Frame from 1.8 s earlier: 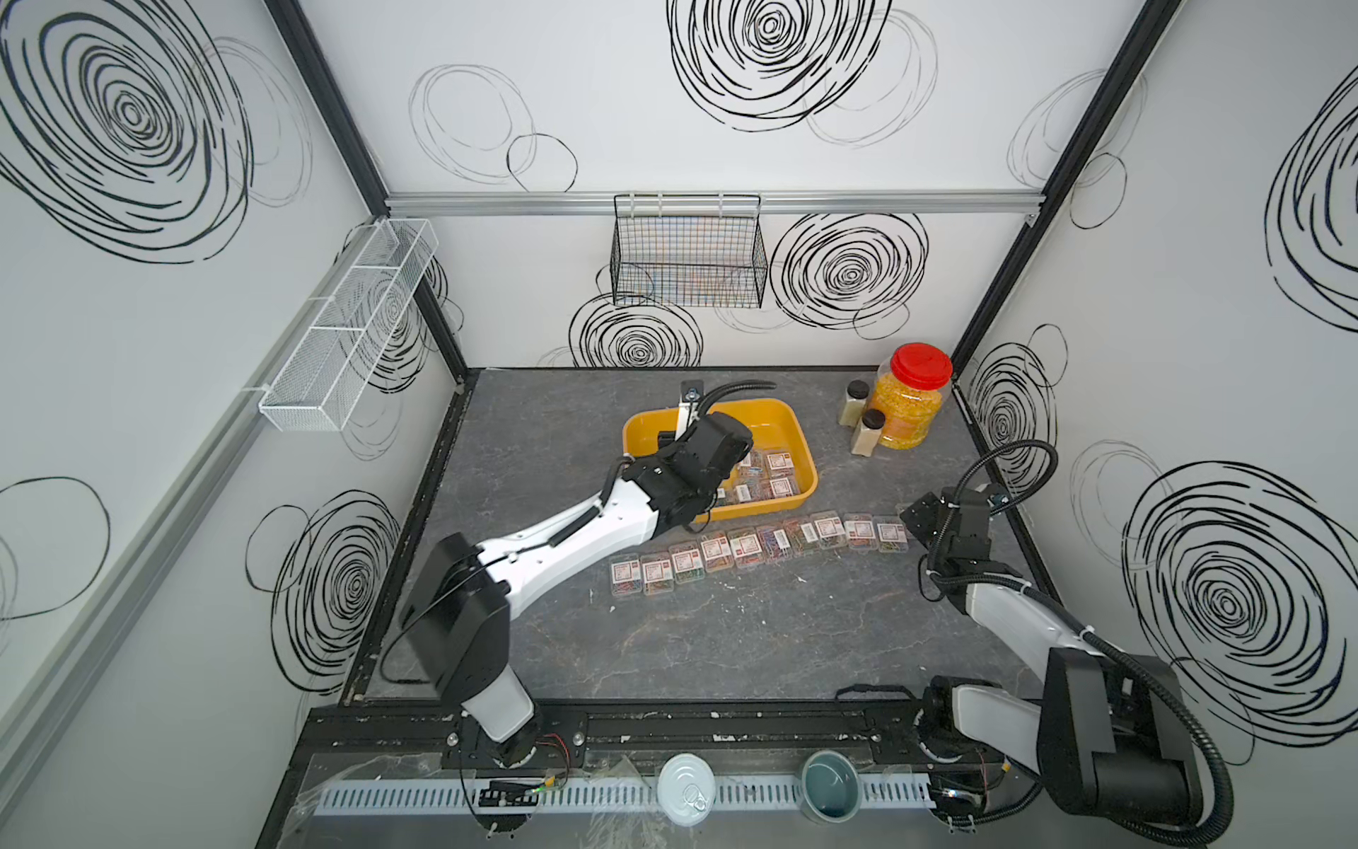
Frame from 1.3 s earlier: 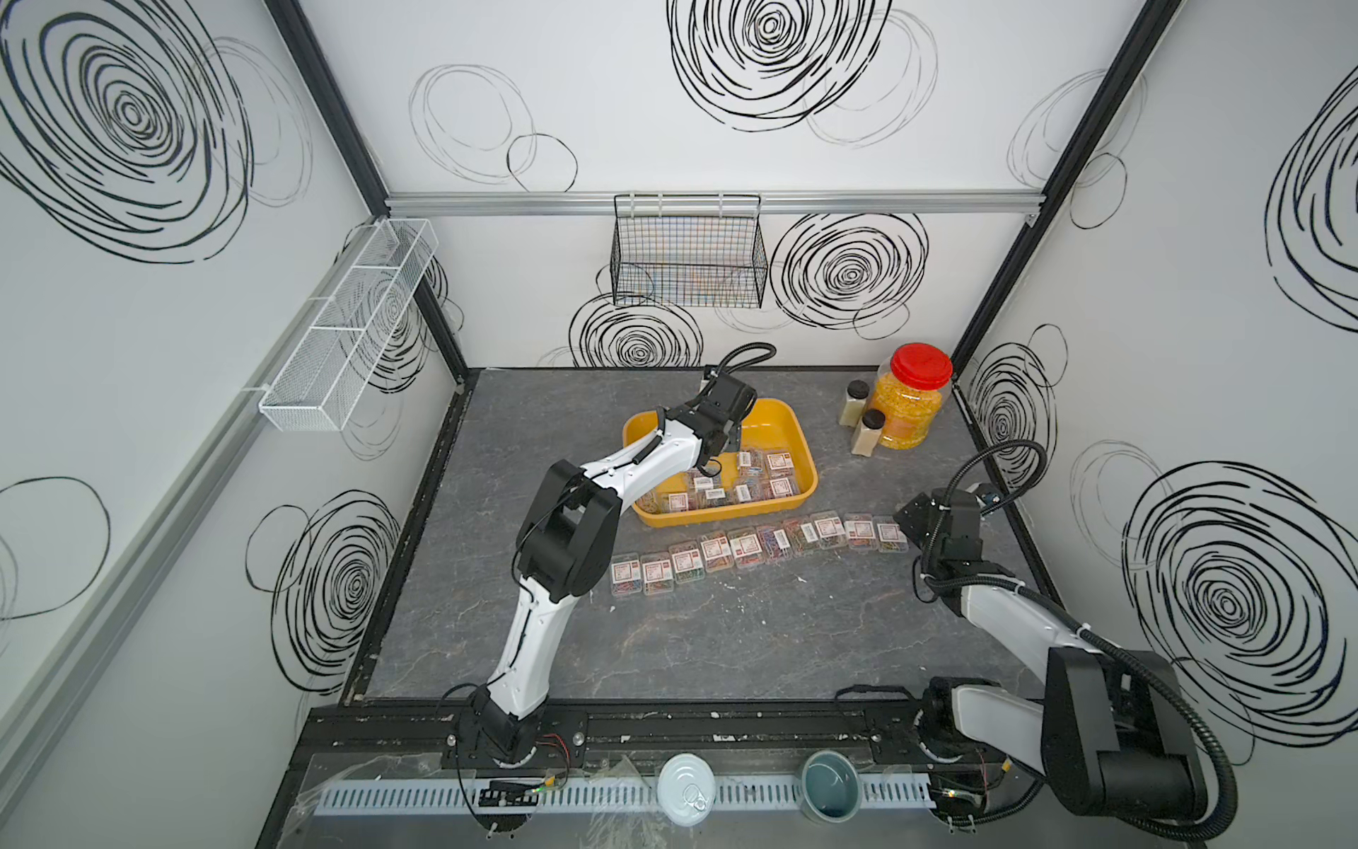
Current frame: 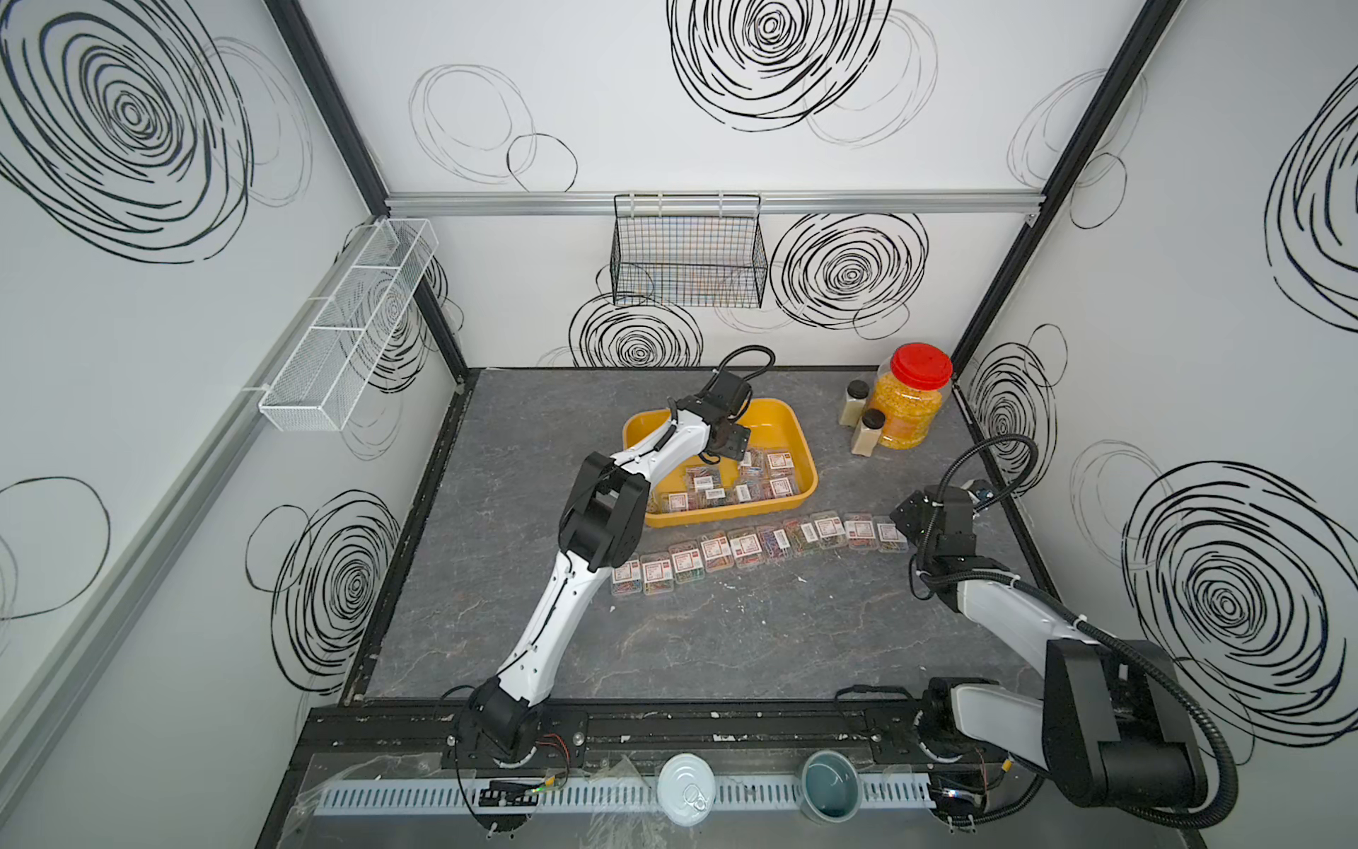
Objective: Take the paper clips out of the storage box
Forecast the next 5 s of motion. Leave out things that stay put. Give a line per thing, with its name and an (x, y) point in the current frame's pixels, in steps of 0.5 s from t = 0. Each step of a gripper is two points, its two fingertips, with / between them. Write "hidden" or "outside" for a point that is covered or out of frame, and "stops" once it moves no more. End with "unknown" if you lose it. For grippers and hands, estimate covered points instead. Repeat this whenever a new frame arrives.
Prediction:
left gripper: (715, 448)/(741, 456) (710, 448)/(734, 456) (680, 443)/(703, 451) (644, 464)/(666, 473) (613, 505)/(634, 516) (583, 546)/(603, 558) (578, 564)/(597, 578) (581, 560)/(601, 576) (564, 533)/(586, 548) (567, 544)/(589, 561) (596, 552)/(617, 569)

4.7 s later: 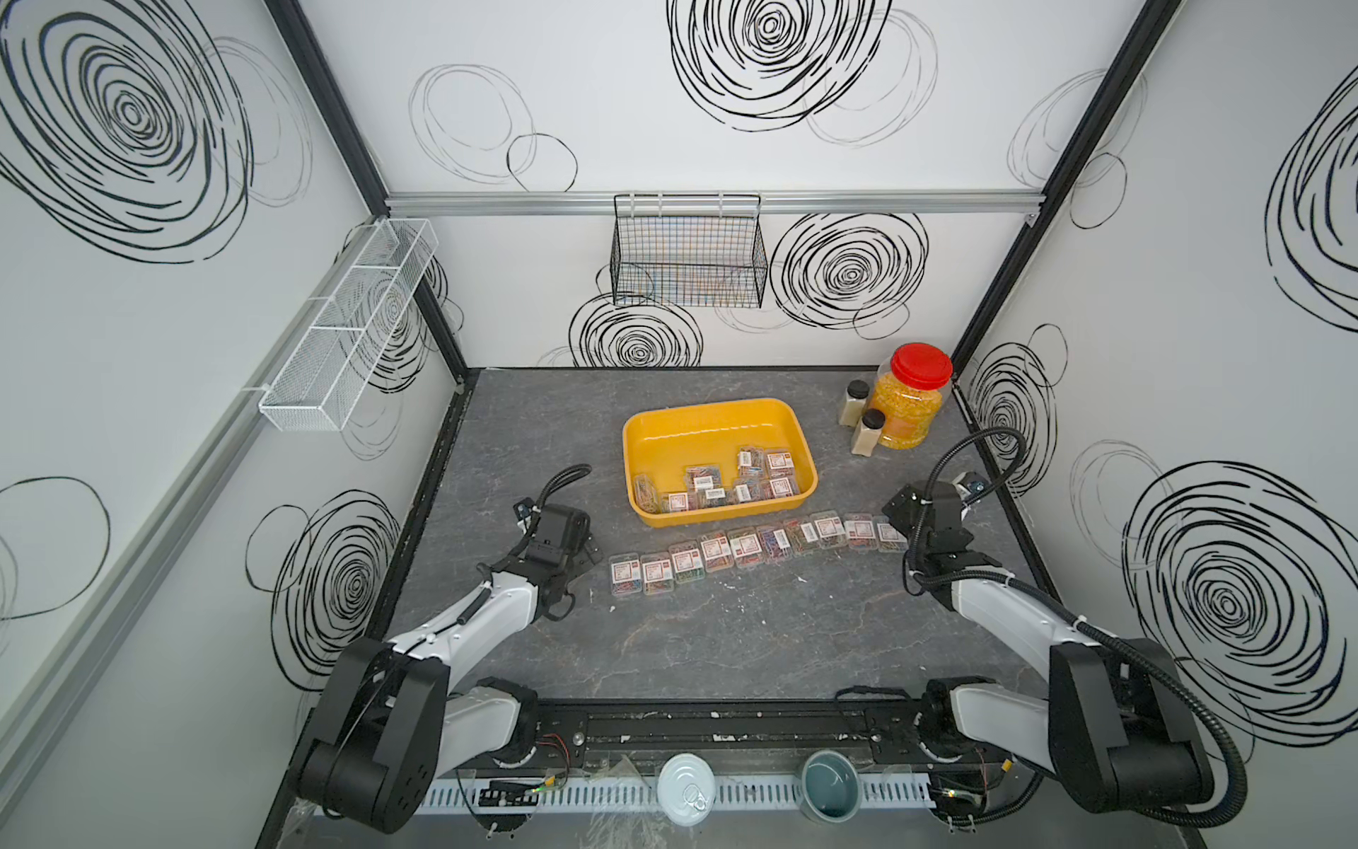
left gripper: (569, 550)/(590, 567) (589, 553)/(611, 570) (578, 553)/(600, 570) (582, 556)/(602, 573) (596, 564)/(616, 580) (593, 574)/(612, 589) (590, 569)/(610, 585) (582, 557)/(603, 574) (581, 552)/(603, 569) (593, 557)/(614, 574) (598, 560)/(617, 577)
right gripper: (883, 509)/(908, 488) (883, 509)/(908, 488) (883, 509)/(908, 488) (882, 509)/(907, 488) (881, 509)/(906, 488) (881, 509)/(906, 488) (878, 509)/(903, 488) (872, 509)/(898, 486) (789, 515)/(796, 480) (733, 520)/(733, 484) (687, 514)/(681, 478)

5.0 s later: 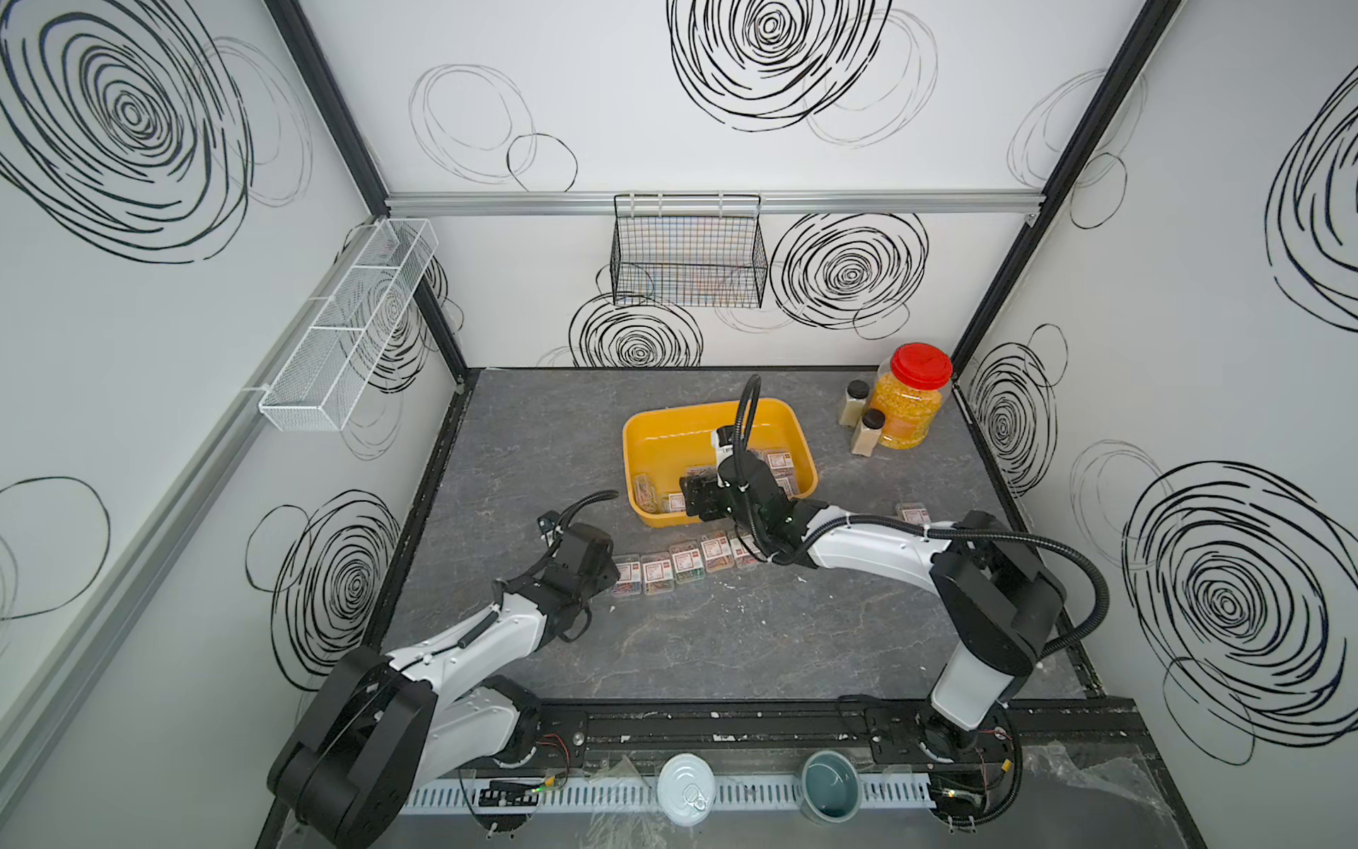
left gripper: (598, 560)/(617, 577) (587, 547)/(607, 566) (565, 539)/(586, 559) (558, 545)/(579, 565) (558, 545)/(580, 565) (560, 545)/(581, 565) (564, 540)/(586, 559) (555, 519)/(578, 551) stops
right gripper: (687, 514)/(681, 478) (653, 505)/(647, 471) (642, 506)/(635, 474) (644, 507)/(637, 475) (655, 501)/(648, 470) (684, 484)/(678, 452) (683, 483)/(669, 456) (674, 501)/(655, 477) stops

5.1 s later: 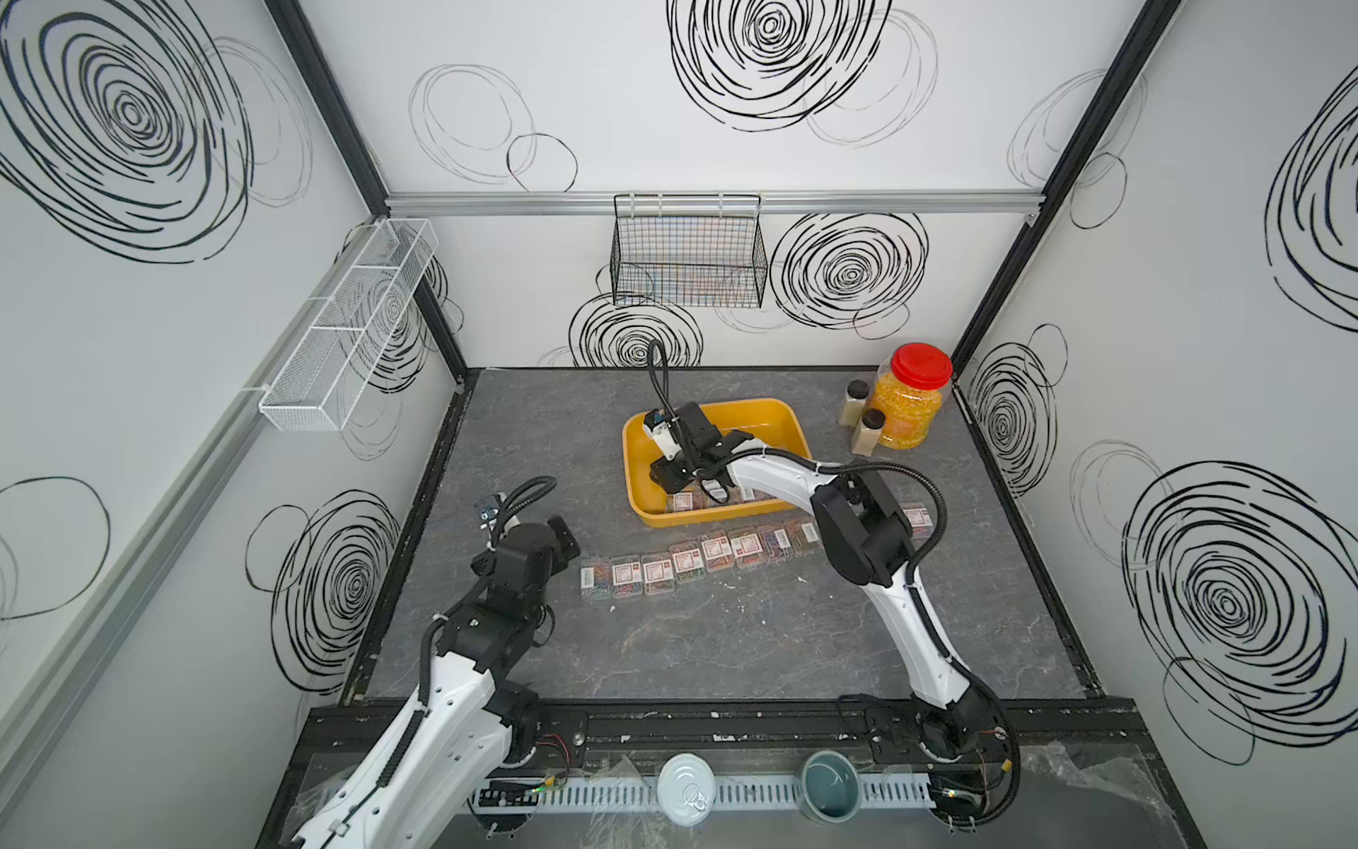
clear box of colourful paper clips: hidden hidden hidden hidden hidden hidden hidden hidden (762, 509) (797, 573) (794, 601)
right gripper: (668, 492)/(649, 471) (660, 492)/(641, 469) (652, 491)/(633, 468) (646, 486)/(627, 461) (642, 478)/(621, 452) (641, 478)/(620, 451) (647, 490)/(626, 463) (690, 504)/(668, 471) (760, 543)/(745, 512) (791, 599)/(778, 572) (785, 620)/(777, 596)

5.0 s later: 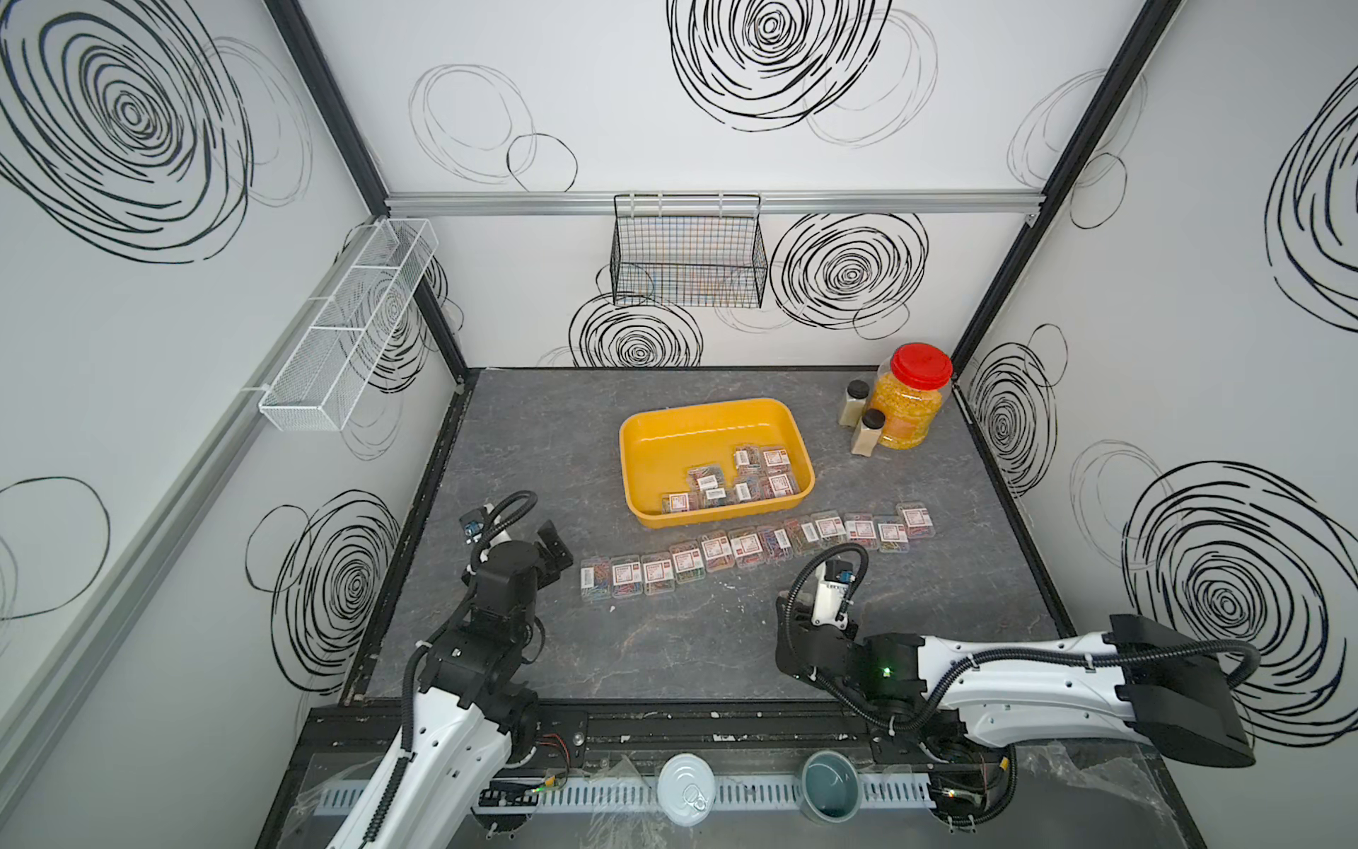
left gripper: (547, 522)/(573, 560) (547, 522)/(573, 560) (547, 523)/(573, 560) (547, 524)/(573, 560) (555, 520)/(577, 558) (602, 509)/(617, 550) (663, 502)/(676, 542) (681, 499)/(696, 537) (694, 490)/(711, 524) (702, 478)/(721, 507) (702, 472)/(723, 499)
right gripper: (785, 620)/(777, 596) (772, 611)/(779, 584) (769, 598)/(771, 565) (766, 585)/(764, 546) (764, 559)/(755, 513) (765, 519)/(750, 469) (764, 497)/(750, 450) (760, 492)/(747, 444) (757, 490)/(747, 444) (836, 492)/(847, 458) (848, 503)/(862, 470)

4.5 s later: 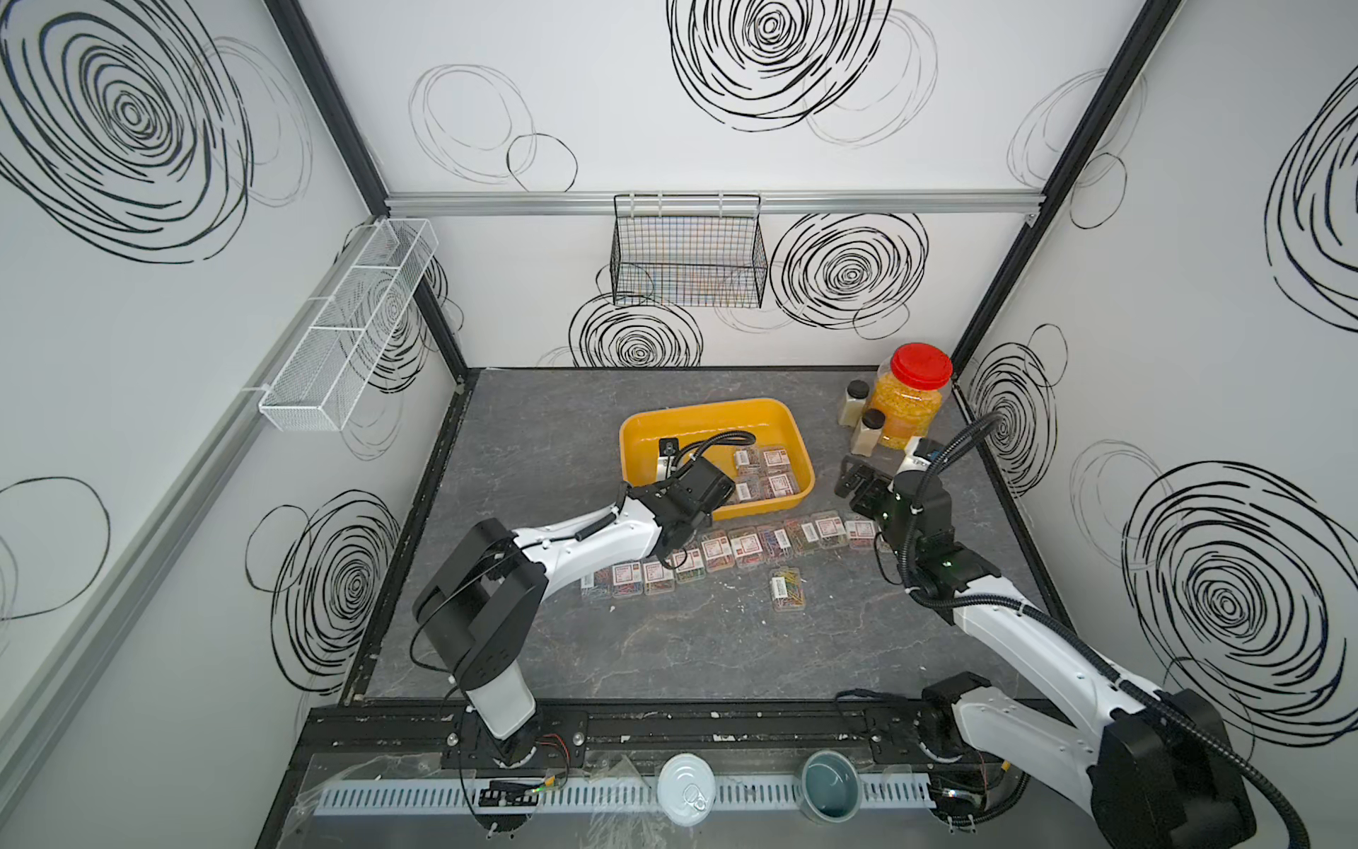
left gripper: (702, 478)/(721, 507) (702, 472)/(723, 499) (702, 467)/(723, 492) (700, 469)/(720, 491) (699, 469)/(718, 491) (694, 469)/(713, 492) (713, 560)/(730, 584) (715, 584)/(735, 604) (717, 607)/(741, 624) (719, 586)/(743, 603) (710, 597)/(733, 613)
right gripper: (836, 492)/(847, 458) (848, 503)/(862, 470) (857, 512)/(873, 480) (854, 512)/(869, 482) (822, 495)/(832, 460) (804, 473)/(813, 437) (774, 450)/(779, 405) (751, 428)/(756, 383) (728, 405)/(734, 361) (715, 399)/(721, 357) (698, 406)/(701, 363)

